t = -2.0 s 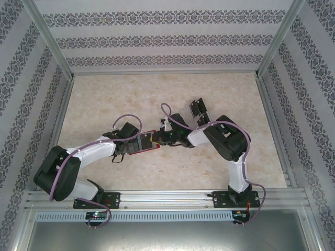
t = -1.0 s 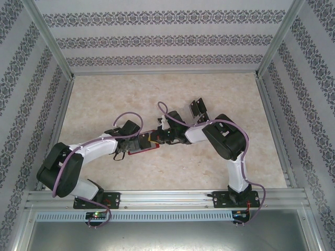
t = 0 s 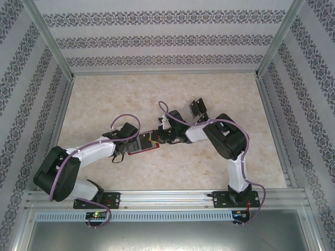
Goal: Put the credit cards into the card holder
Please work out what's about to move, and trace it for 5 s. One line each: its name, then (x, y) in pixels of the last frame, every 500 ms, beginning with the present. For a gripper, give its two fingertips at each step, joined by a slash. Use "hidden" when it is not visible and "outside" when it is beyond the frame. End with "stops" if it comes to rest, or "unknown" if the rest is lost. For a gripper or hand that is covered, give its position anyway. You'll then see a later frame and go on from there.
black credit card: (146, 141) (145, 140) (143, 140) (146, 143) (149, 144) (150, 141) (151, 137) (148, 134) (171, 113) (190, 115) (198, 120)
robot's right gripper: (150, 139)/(151, 139) (150, 139)/(150, 139) (148, 138)/(148, 138) (150, 142)/(150, 142) (154, 142)/(154, 142) (157, 136)/(157, 136) (155, 135)/(155, 135) (153, 132)/(153, 132) (175, 112)/(175, 112) (197, 112)/(197, 112) (200, 120)/(201, 120)

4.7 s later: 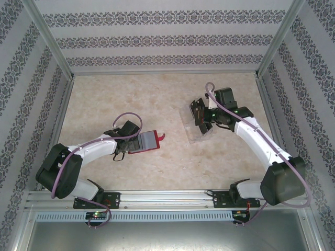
black credit card: (198, 116) (197, 123) (196, 131) (191, 137) (173, 146) (169, 148) stops
robot's left gripper: (115, 148)/(133, 144) (115, 148)/(133, 145) (115, 148)/(133, 145) (115, 148)/(133, 145) (114, 149)/(133, 145) (114, 147)/(133, 144) (117, 140)/(134, 133) (125, 141)/(139, 134) (126, 140)/(140, 133) (125, 142)/(139, 135) (128, 140)/(142, 133)
robot's right gripper: (200, 115)/(200, 115) (201, 123)/(201, 123) (198, 128)/(198, 128) (197, 131)/(198, 131) (197, 130)/(197, 130) (176, 131)/(186, 130) (158, 135)/(168, 134) (162, 134)/(163, 134) stops

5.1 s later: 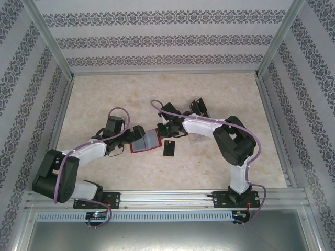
red card holder wallet: (146, 141) (144, 140) (145, 140) (147, 141) (154, 141) (154, 141) (154, 141) (154, 141) (151, 140) stops
robot's left gripper: (129, 139)/(143, 132) (130, 133)/(143, 126) (129, 136)/(142, 129) (135, 133)/(147, 127) (154, 131)/(167, 126) (153, 128)/(167, 123) (152, 132)/(166, 126) (151, 133)/(166, 126) (146, 129)/(161, 122) (129, 128)/(146, 122) (127, 136)/(145, 134)
robot's right gripper: (160, 134)/(160, 134) (157, 137)/(157, 137) (156, 136)/(159, 136) (160, 135)/(160, 135) (168, 132)/(171, 133) (171, 131)/(174, 131) (169, 144)/(170, 144) (160, 143)/(160, 143) (159, 143)/(159, 143) stops

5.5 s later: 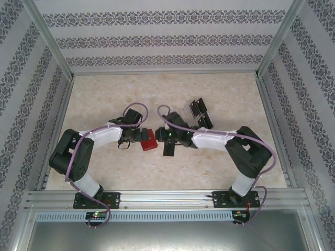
robot's right gripper: (156, 135)/(158, 135) (157, 129)/(162, 128) (158, 133)/(162, 132) (158, 132)/(159, 132) (156, 133)/(156, 133) (150, 135)/(150, 135) (150, 136)/(150, 136) stops

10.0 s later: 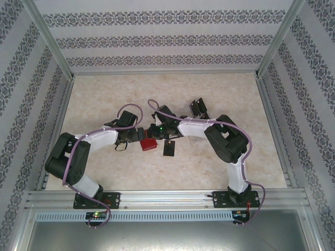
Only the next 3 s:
robot's left gripper: (124, 139)/(141, 136) (122, 132)/(139, 127) (102, 114)/(121, 109) (88, 130)/(109, 128) (97, 121)/(115, 121) (98, 119)/(116, 119) (99, 118)/(117, 118)
robot's right gripper: (149, 136)/(150, 136) (143, 128)/(157, 129) (194, 103)/(211, 108) (237, 118)/(256, 126) (226, 115)/(245, 119) (220, 114)/(238, 115) (219, 113)/(237, 115)

